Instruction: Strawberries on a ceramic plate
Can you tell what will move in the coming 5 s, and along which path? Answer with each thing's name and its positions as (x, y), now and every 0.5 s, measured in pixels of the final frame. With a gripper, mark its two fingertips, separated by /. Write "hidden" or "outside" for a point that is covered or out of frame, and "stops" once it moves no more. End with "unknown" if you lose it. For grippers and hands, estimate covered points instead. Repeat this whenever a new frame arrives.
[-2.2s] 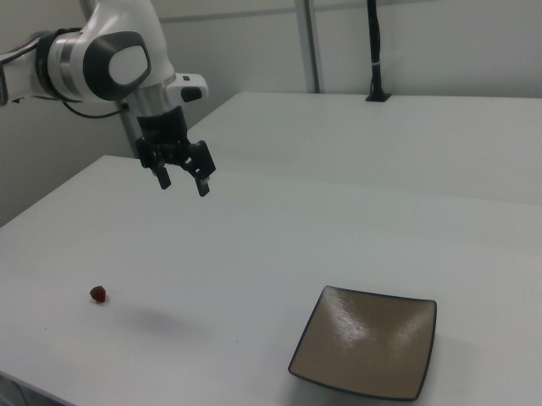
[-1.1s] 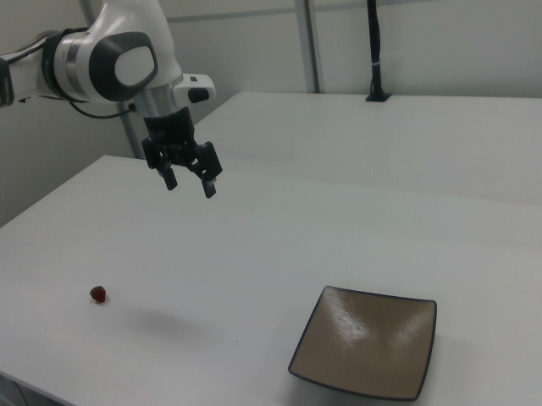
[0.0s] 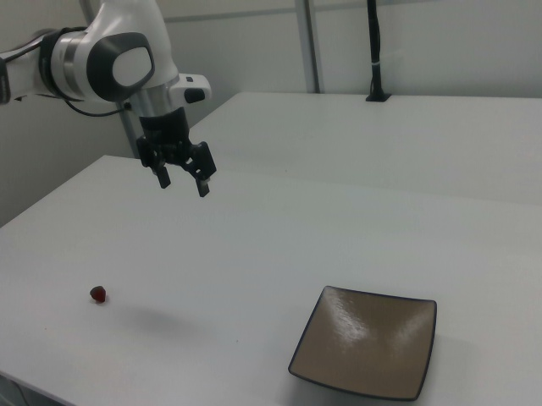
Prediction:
small red strawberry: (98, 294) (98, 294) (98, 294) (98, 294) (98, 294) (98, 294) (98, 294) (98, 294) (100, 292) (102, 289) (110, 270)
gripper: (204, 195)/(169, 187) (175, 180)/(138, 175) (119, 166)/(83, 163) (79, 185)/(45, 182) (83, 215)/(50, 211) (91, 246)/(58, 243) (103, 268)/(70, 263) (113, 288)/(80, 285) (117, 297)/(88, 295) (110, 298)/(98, 297) (114, 280)/(102, 279)

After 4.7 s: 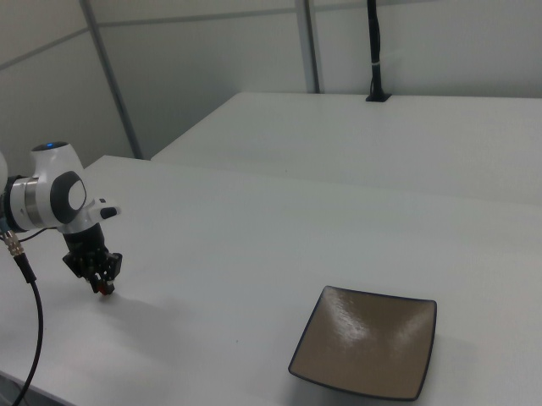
small red strawberry: (103, 288) (117, 253) (131, 219) (148, 187) (215, 208) (281, 230) (318, 268) (349, 310) (363, 336) (360, 349) (361, 350)
gripper: (111, 292)/(100, 292) (119, 255)/(108, 254) (135, 209)/(124, 207) (155, 194)/(142, 192) (215, 203)/(200, 202) (287, 236)/(269, 235) (345, 276)/(327, 275) (362, 318)/(344, 315) (375, 348)/(357, 345) (389, 342)/(347, 334) (374, 262)/(325, 254)

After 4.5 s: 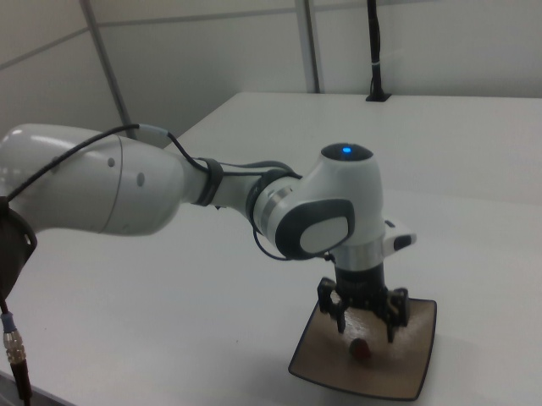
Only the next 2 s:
gripper: (389, 341)/(347, 333) (371, 259)/(323, 251) (296, 197)/(250, 186) (236, 178)/(197, 170) (235, 190)/(197, 181)

